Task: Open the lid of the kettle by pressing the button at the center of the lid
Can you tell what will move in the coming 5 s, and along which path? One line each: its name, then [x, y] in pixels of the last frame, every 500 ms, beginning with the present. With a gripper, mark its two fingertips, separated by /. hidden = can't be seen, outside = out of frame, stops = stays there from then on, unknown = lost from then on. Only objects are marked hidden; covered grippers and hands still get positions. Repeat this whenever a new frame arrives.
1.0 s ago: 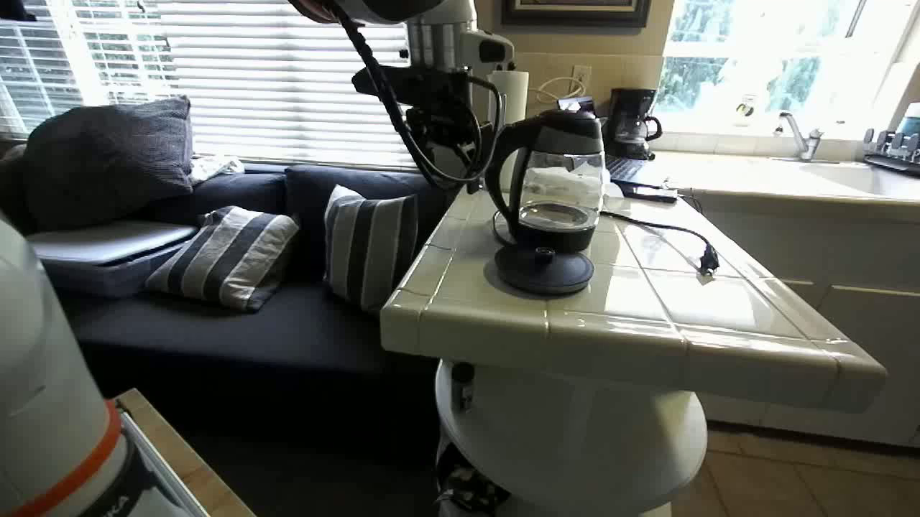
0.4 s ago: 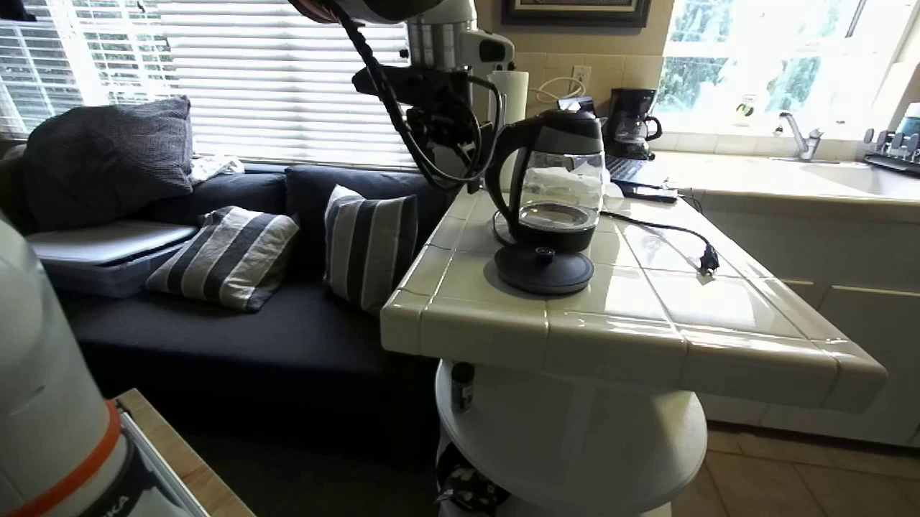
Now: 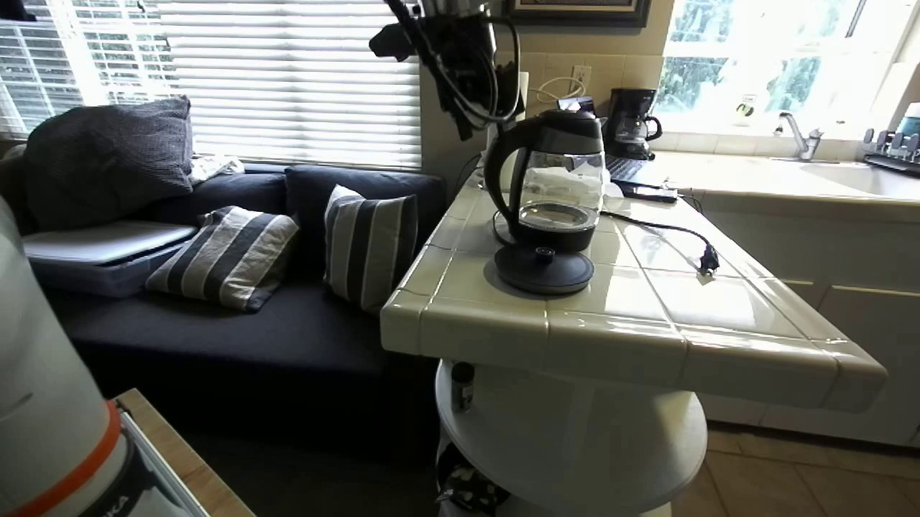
black kettle lid: [569, 116] [569, 116] [569, 116] [569, 116] [569, 116] [569, 116] [569, 116] [569, 116] [567, 111] [565, 103] [562, 95]
gripper: [504, 151]/[465, 144] [530, 73]/[502, 77] [551, 56]/[546, 57] [561, 81]/[561, 81] [569, 97]/[569, 97] [569, 106]/[569, 106] [569, 107]/[569, 107] [571, 107]/[570, 107] [570, 109]/[570, 109] [569, 87]/[568, 87] [546, 42]/[546, 42]

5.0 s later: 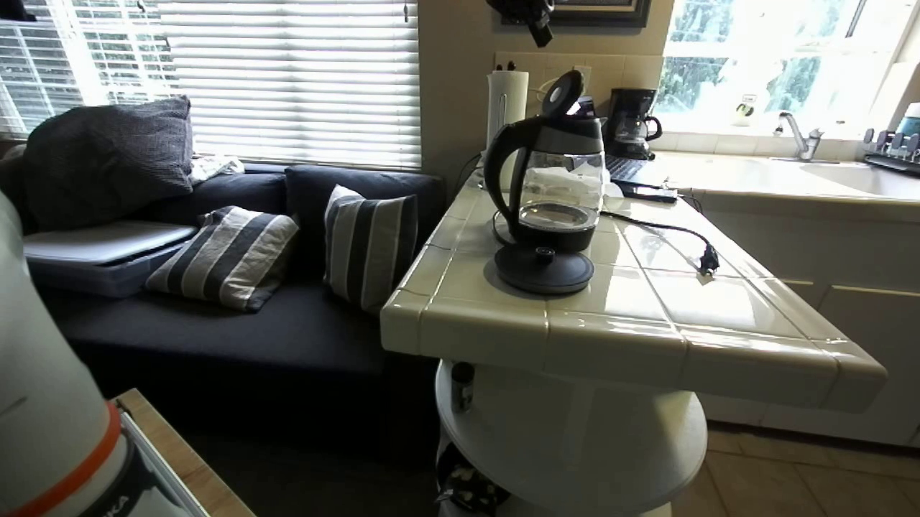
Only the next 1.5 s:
gripper: [546, 42]/[546, 42] [513, 33]/[512, 33] [510, 15]/[496, 21] outside

